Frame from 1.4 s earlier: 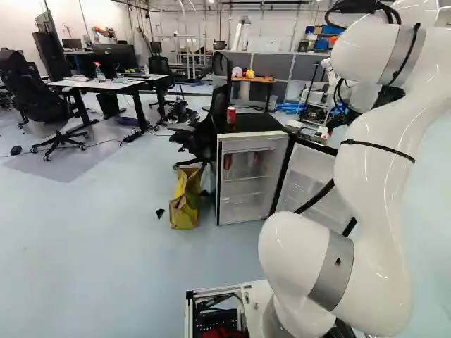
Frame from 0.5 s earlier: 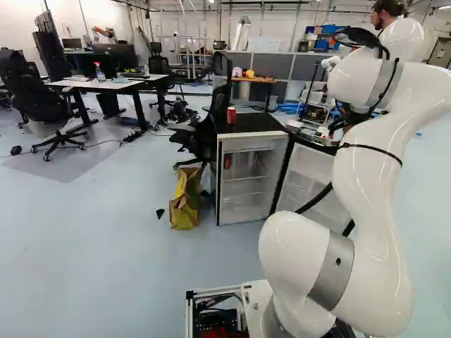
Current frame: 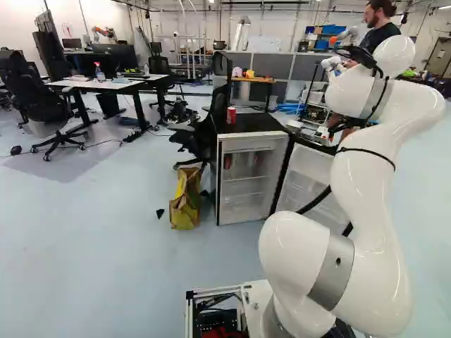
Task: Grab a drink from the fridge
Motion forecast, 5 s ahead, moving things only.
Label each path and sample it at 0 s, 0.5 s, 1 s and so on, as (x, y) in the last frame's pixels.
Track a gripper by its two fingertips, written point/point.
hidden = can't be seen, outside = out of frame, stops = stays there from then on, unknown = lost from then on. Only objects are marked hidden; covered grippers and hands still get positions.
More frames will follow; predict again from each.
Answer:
black mini fridge door: (317, 189) (317, 189) (317, 189) (317, 190) (316, 191) (313, 194) (307, 197) (298, 199) (290, 200) (281, 201) (272, 201)
robot's right gripper: (331, 142)/(360, 148) (329, 147)/(357, 153) (328, 150)/(356, 156) (328, 153)/(357, 159) (328, 157)/(358, 165) (328, 162)/(359, 170) (326, 167)/(358, 176) (321, 172)/(354, 182) (312, 176)/(346, 185) (302, 177)/(336, 185) (291, 178)/(325, 185)

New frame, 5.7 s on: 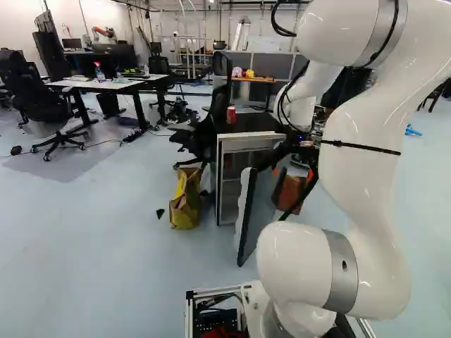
black mini fridge door: (262, 199) (258, 195) (256, 193) (255, 190) (255, 188) (254, 186) (254, 183) stops
robot's right gripper: (275, 177)/(307, 181) (264, 173)/(294, 175) (255, 169)/(283, 169) (249, 164)/(275, 163) (246, 161)/(272, 160) (244, 158)/(269, 156) (243, 154)/(267, 153) (242, 151)/(266, 150) (242, 150)/(266, 148) (244, 154)/(269, 153) (246, 157)/(272, 156)

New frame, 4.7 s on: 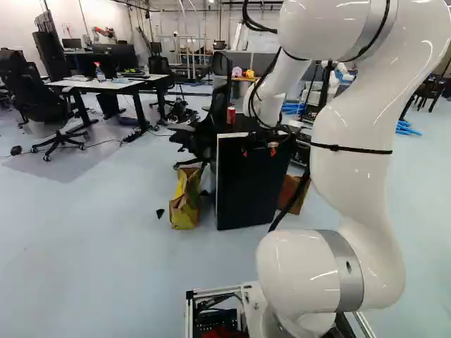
robot's right gripper: (245, 156)/(270, 155) (247, 157)/(273, 156) (245, 152)/(271, 151) (236, 141)/(262, 139) (234, 126)/(259, 124) (232, 119)/(257, 118) (230, 119)/(254, 117) (227, 117)/(250, 115) (224, 115)/(246, 113) (222, 113)/(244, 111) (222, 111)/(243, 110)

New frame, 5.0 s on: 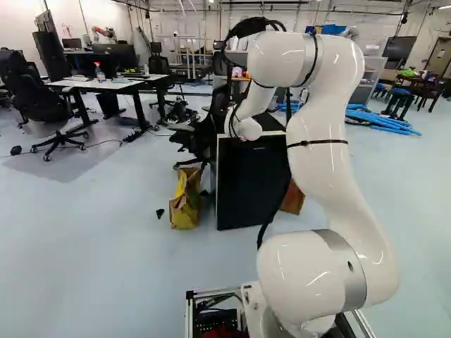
robot's right gripper: (222, 111)/(243, 110) (221, 111)/(242, 110) (221, 113)/(241, 112) (220, 114)/(241, 112) (223, 113)/(237, 112) (226, 111)/(234, 110) (226, 105)/(234, 104) (227, 103)/(235, 103) (227, 104)/(235, 103) (228, 105)/(237, 105) (230, 110)/(239, 109)

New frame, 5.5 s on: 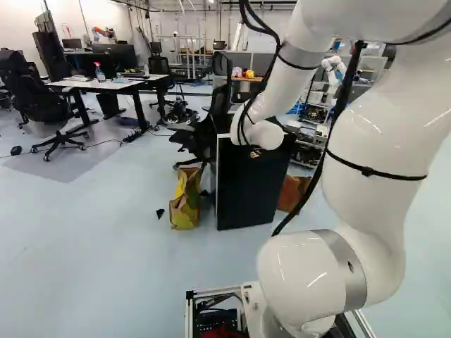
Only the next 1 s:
robot's right gripper: (233, 119)/(243, 119) (237, 131)/(247, 131) (239, 143)/(250, 142)

